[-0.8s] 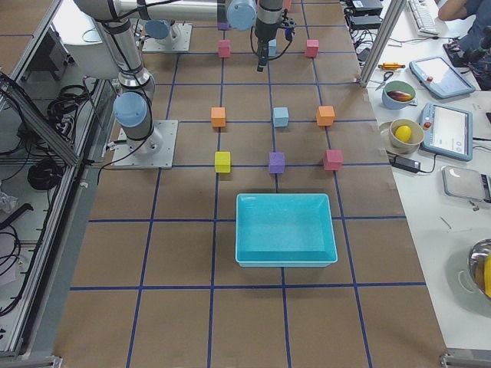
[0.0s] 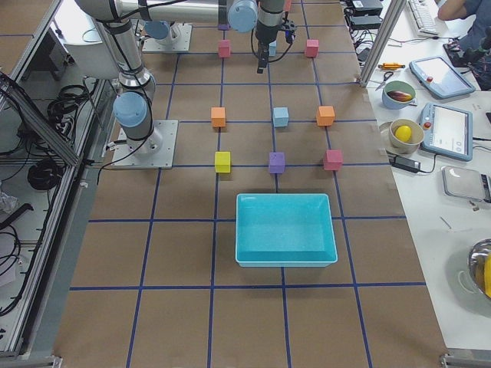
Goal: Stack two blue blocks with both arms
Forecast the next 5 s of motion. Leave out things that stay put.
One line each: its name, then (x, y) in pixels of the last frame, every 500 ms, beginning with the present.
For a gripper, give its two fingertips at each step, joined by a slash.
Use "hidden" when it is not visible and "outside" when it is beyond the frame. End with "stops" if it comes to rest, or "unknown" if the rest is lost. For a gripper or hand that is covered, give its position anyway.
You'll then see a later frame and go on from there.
light blue block: (281, 117) (281, 117) (281, 117) (281, 117) (281, 117) (282, 115) (286, 110) (289, 99) (292, 79) (289, 79) (285, 81)
right gripper: (260, 74)/(260, 66) (274, 84)/(273, 76) (287, 97)/(286, 88) (295, 112)/(294, 103) (290, 119)/(288, 110) (287, 122)/(285, 113) (288, 116)/(287, 108) (290, 105)/(289, 97) (292, 86)/(291, 78) (289, 85)/(288, 78) (285, 86)/(284, 79)
left gripper: outside outside outside (269, 38)/(269, 32) (270, 44)/(270, 38) (271, 49)/(270, 43) stops

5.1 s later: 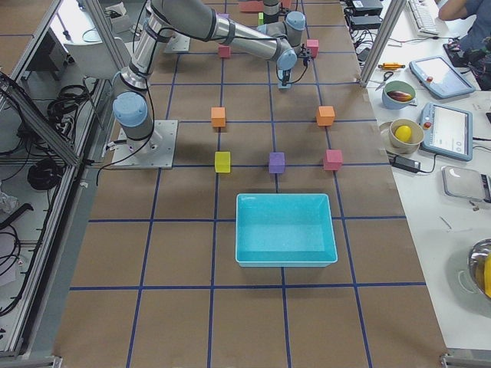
light blue block: hidden hidden hidden hidden hidden (289, 53) (288, 61) (287, 67) (287, 69) stops
right gripper: (285, 86)/(284, 79) (290, 85)/(289, 77) (295, 84)/(294, 76) (293, 82)/(292, 74) (284, 79)/(283, 71) (277, 77)/(276, 70) (272, 77)/(271, 70) stops
left gripper: (271, 50)/(270, 44) (275, 46)/(275, 41) (280, 43)/(279, 38) (284, 44)/(283, 39) (288, 50)/(287, 45) (290, 56)/(289, 51) (288, 64)/(288, 58) (288, 69)/(287, 64) (287, 72)/(286, 66) (287, 72)/(286, 66) (285, 63)/(284, 57)

